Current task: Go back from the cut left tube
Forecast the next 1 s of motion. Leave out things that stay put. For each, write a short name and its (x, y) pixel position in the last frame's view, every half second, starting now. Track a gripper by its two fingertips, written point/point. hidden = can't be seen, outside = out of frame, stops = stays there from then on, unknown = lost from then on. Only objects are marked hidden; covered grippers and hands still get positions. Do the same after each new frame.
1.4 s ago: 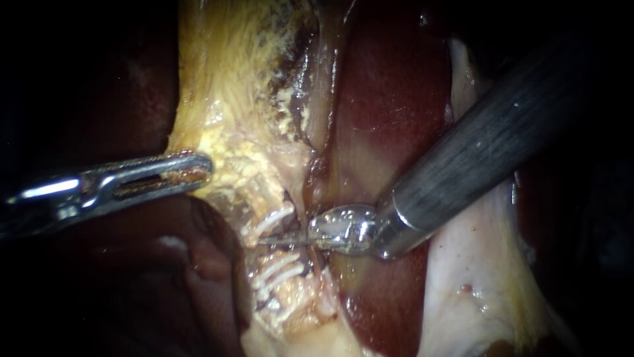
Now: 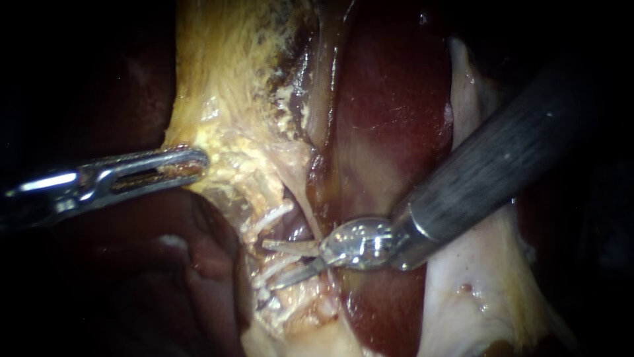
left gripper: (207, 156)/(202, 176) (206, 155)/(201, 175) (223, 155)/(218, 174)
right gripper: (263, 244)/(269, 289) (350, 198)/(359, 249) (367, 178)/(374, 230)

